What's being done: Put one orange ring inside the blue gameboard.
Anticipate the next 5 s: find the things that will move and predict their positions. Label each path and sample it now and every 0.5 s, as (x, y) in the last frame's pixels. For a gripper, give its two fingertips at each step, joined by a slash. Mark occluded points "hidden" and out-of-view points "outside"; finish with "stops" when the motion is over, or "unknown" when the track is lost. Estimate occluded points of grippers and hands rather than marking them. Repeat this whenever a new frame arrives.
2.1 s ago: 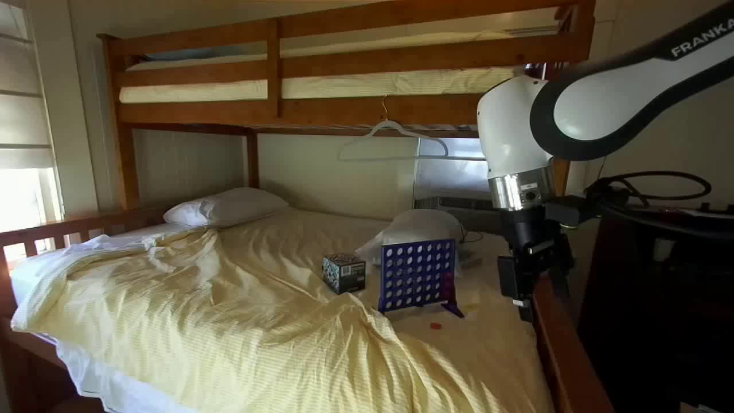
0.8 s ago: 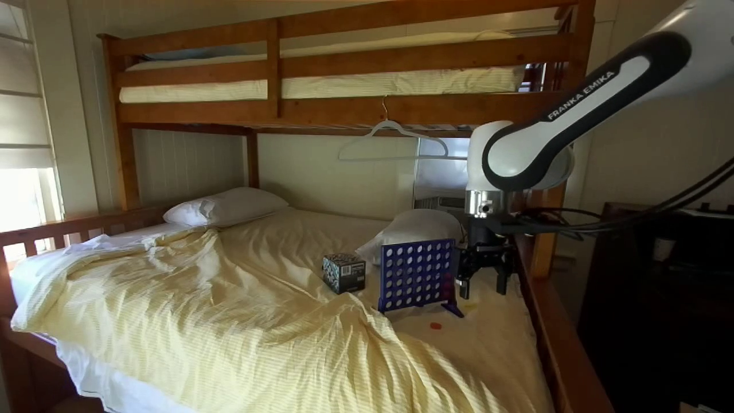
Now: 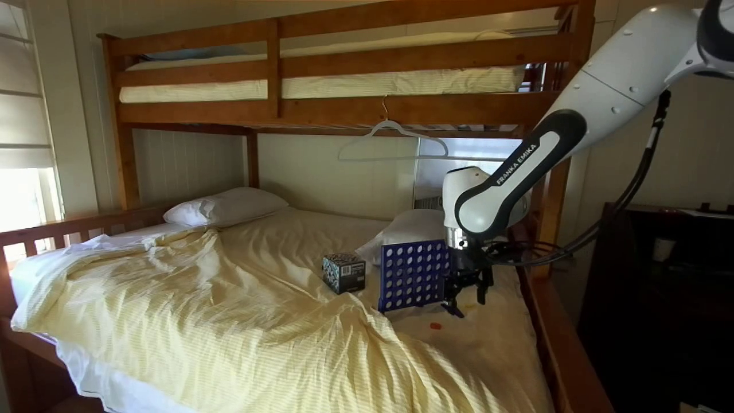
gripper: (480, 303)/(452, 312) (479, 306)/(451, 315) (470, 304)/(442, 310) (460, 310)/(434, 315) (451, 314)/(427, 320) (443, 319)/(426, 324) (438, 323)/(428, 327) (437, 324)/(429, 327) (444, 321)/(426, 329) stops

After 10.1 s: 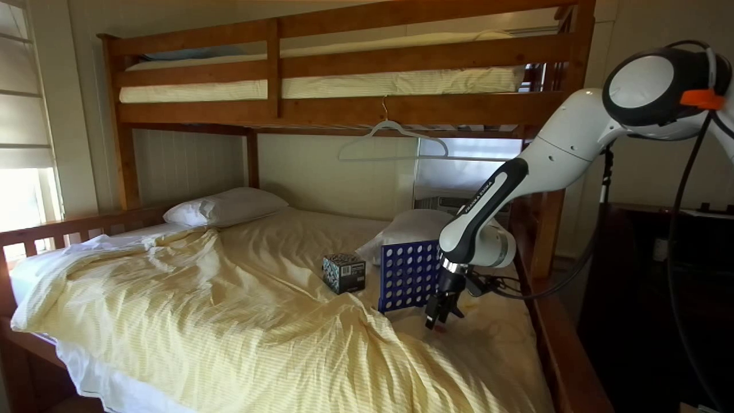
orange ring: (438, 329) (438, 329) (438, 329) (438, 330) (438, 331) (438, 332) (438, 331) (442, 322) (449, 302) (457, 276) (466, 250)
gripper: (442, 321)/(430, 327) (443, 323)/(434, 329) (443, 325)/(434, 331) (440, 326)/(431, 331) (439, 328)/(431, 332) (439, 329)/(433, 332) (439, 329)/(433, 332) (442, 321)/(435, 324) (455, 301)/(447, 303) (466, 270)/(457, 271) (467, 242)/(458, 243)

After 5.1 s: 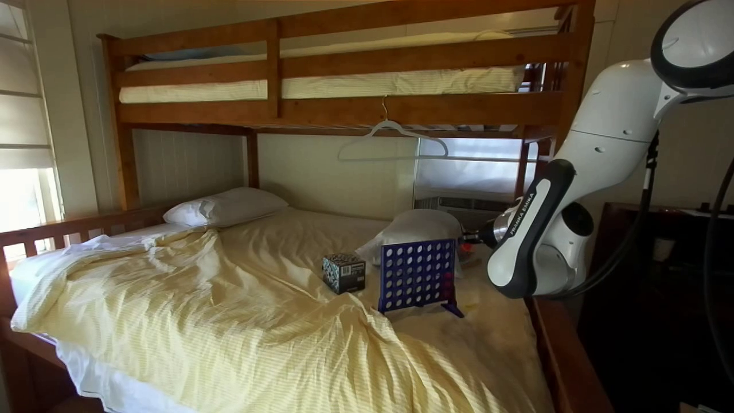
orange ring: (467, 247) (467, 245) (466, 239) (463, 235) (458, 234) (454, 234) (452, 235) (450, 235) stops
gripper: (468, 240)/(458, 241) (468, 238)/(459, 239) (469, 232)/(459, 232) (465, 223)/(456, 223) (458, 225)/(449, 225) (455, 226)/(446, 226) (453, 227)/(444, 227) (452, 228)/(443, 228) stops

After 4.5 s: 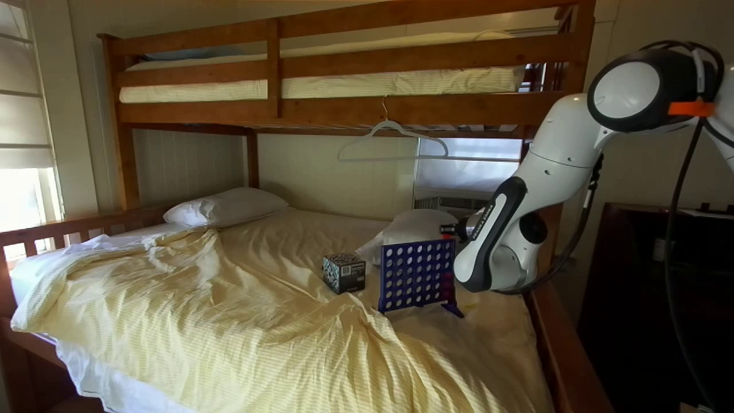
orange ring: (447, 237) (446, 239) (446, 240) (445, 252) (445, 265) (444, 275) stops
gripper: (448, 230)/(439, 230) (448, 232)/(439, 232) (449, 233)/(440, 233) (449, 233)/(440, 233) (455, 234)/(435, 235) (460, 233)/(436, 233) (471, 231)/(446, 231) (478, 238)/(454, 239) (485, 251)/(460, 253) (494, 270)/(470, 274) (499, 277)/(476, 282)

